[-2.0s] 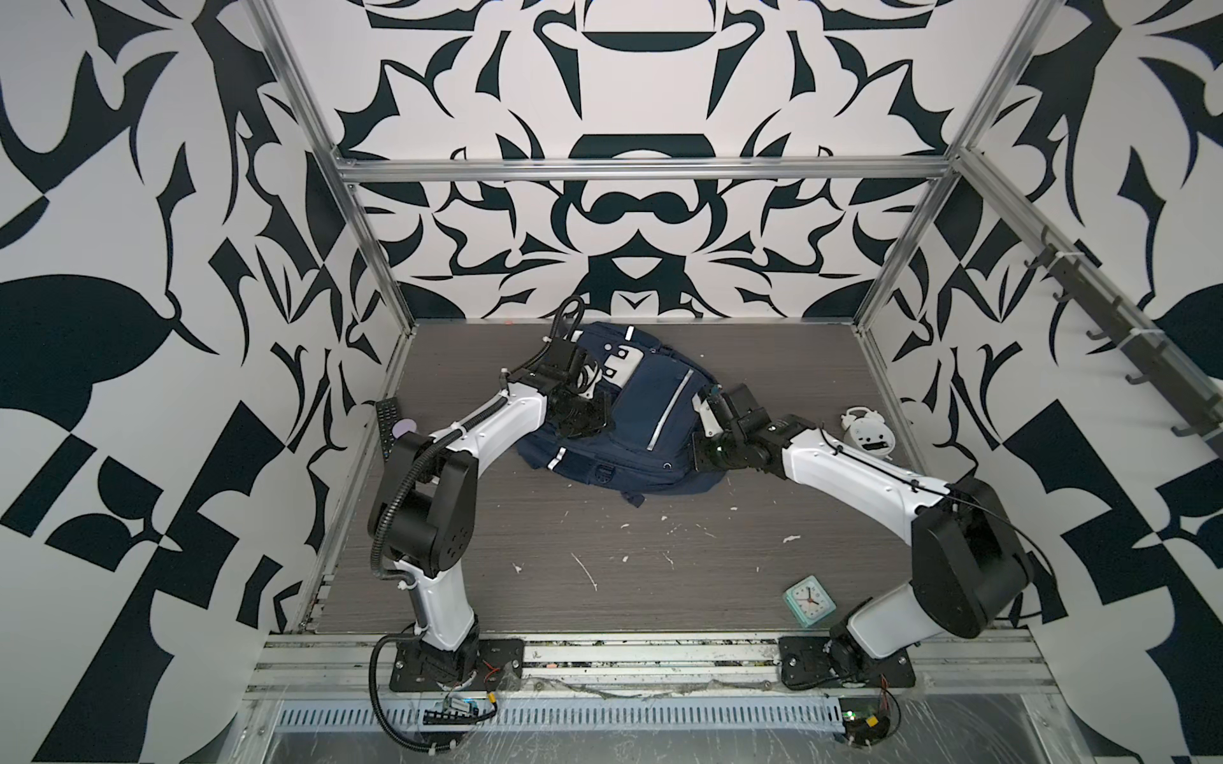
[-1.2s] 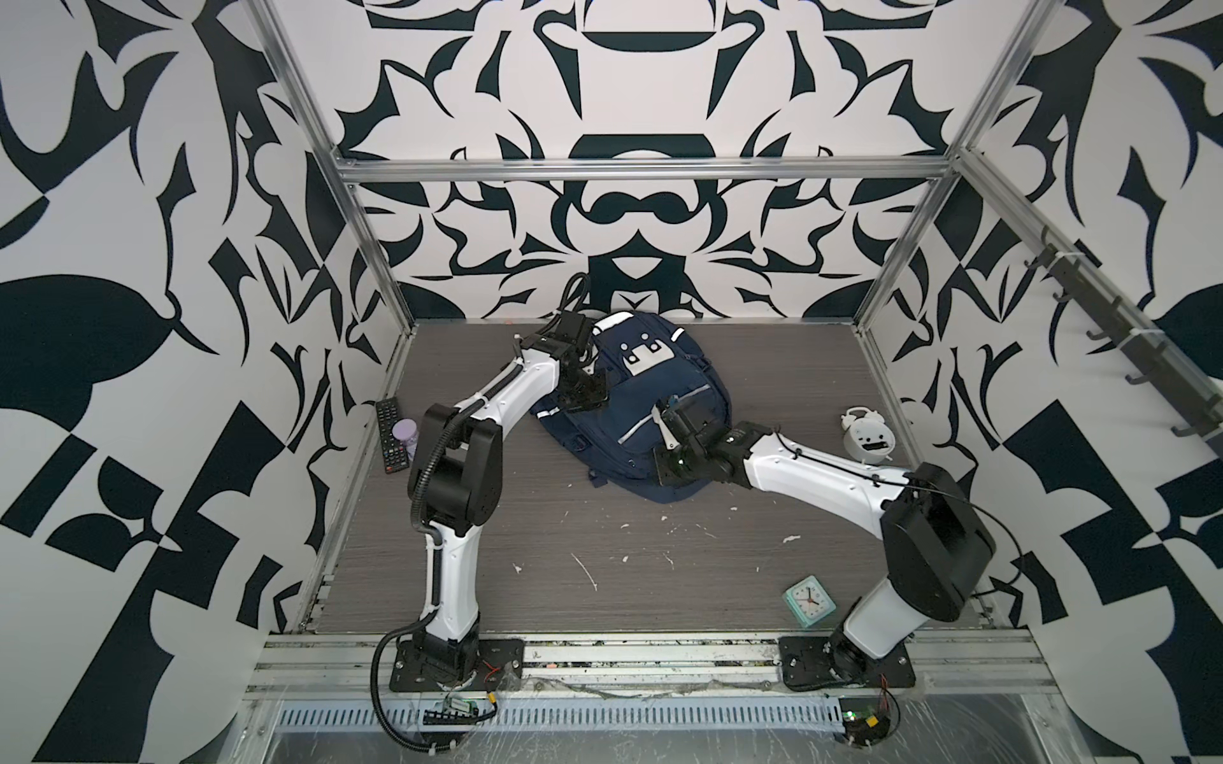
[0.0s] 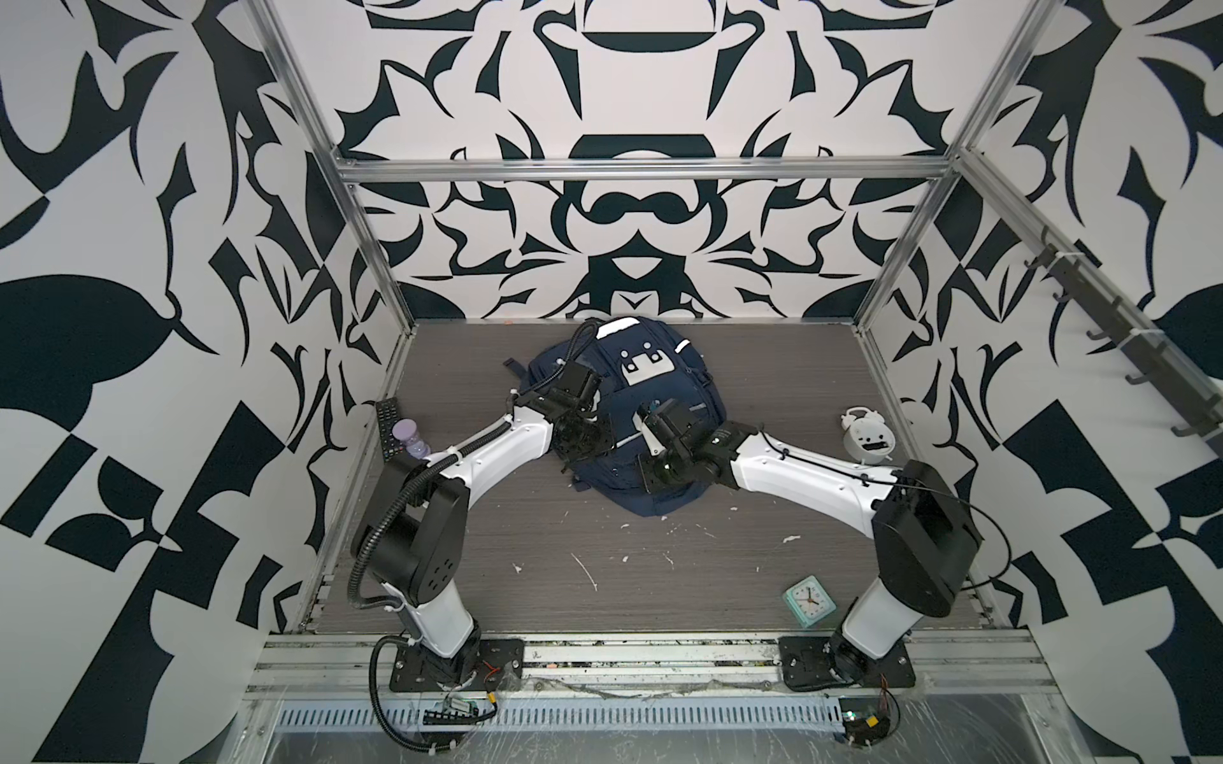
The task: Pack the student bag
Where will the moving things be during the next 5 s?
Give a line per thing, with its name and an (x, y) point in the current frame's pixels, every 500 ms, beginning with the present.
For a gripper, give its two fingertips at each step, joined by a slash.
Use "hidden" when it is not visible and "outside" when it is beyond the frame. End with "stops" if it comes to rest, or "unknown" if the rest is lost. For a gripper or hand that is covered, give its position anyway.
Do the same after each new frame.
left gripper: (600, 453)/(608, 445) (590, 447)/(597, 440) (581, 442)/(587, 434) (573, 435)/(579, 427) (579, 449)/(584, 441) (584, 454)/(590, 447) (580, 444)/(586, 436) (567, 438)/(573, 430) (562, 435)/(568, 428) (562, 434)/(568, 427) (571, 431)/(576, 423)
right gripper: (650, 491)/(644, 481) (661, 479)/(657, 470) (665, 472)/(661, 463) (638, 484)/(632, 475) (626, 489)/(620, 479) (625, 490)/(619, 480) (634, 494)/(628, 484) (654, 493)/(648, 483) (677, 478)/(671, 469) (678, 457)/(673, 448) (678, 437)/(674, 427)

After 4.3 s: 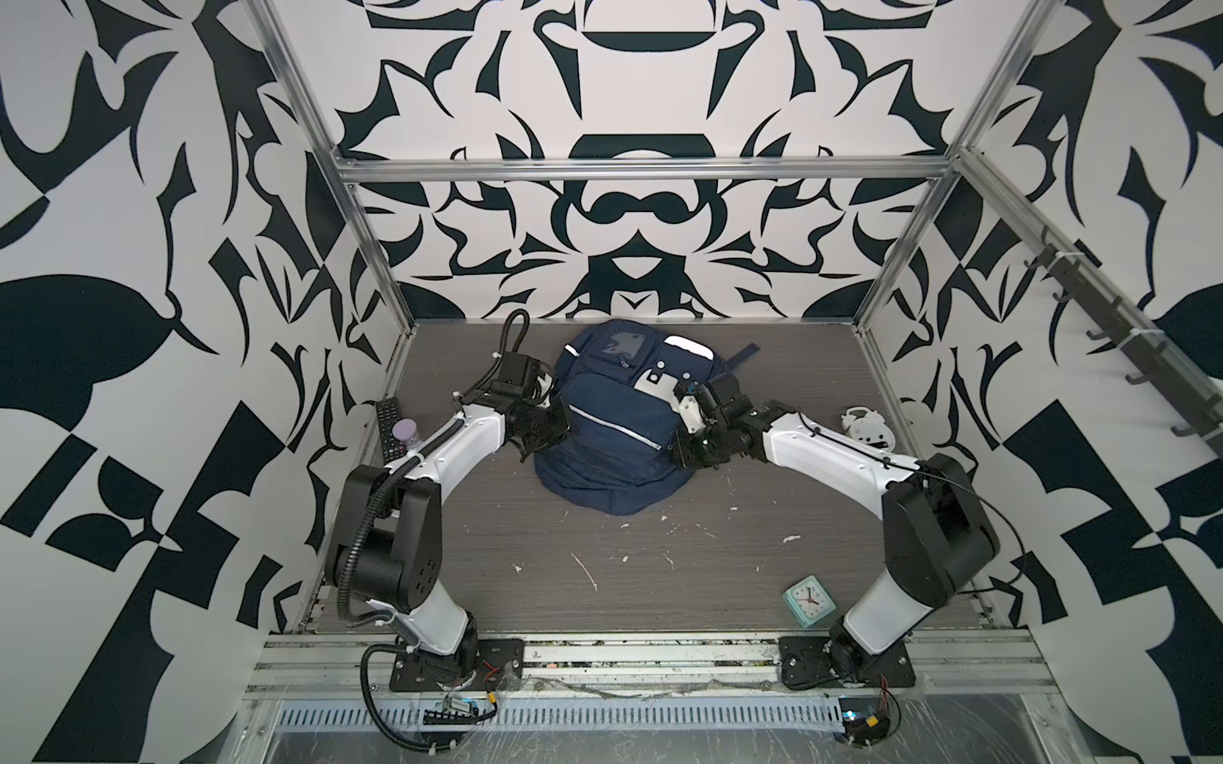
left gripper: (562, 435)/(568, 428) (564, 432)/(569, 424) (585, 430)/(590, 422) (589, 432)/(594, 424) (600, 430)/(601, 414) (581, 427)/(580, 405) (548, 434)/(545, 408) (524, 455)/(518, 421) (514, 458)/(507, 424) stops
right gripper: (680, 464)/(675, 455) (675, 443)/(671, 434) (684, 424)/(680, 414) (692, 420)/(688, 411) (705, 424)/(703, 402) (725, 426)/(725, 397) (741, 431)/(744, 399) (742, 438)/(742, 404) (738, 447)/(733, 414) (740, 454)/(735, 420) (757, 464)/(756, 431)

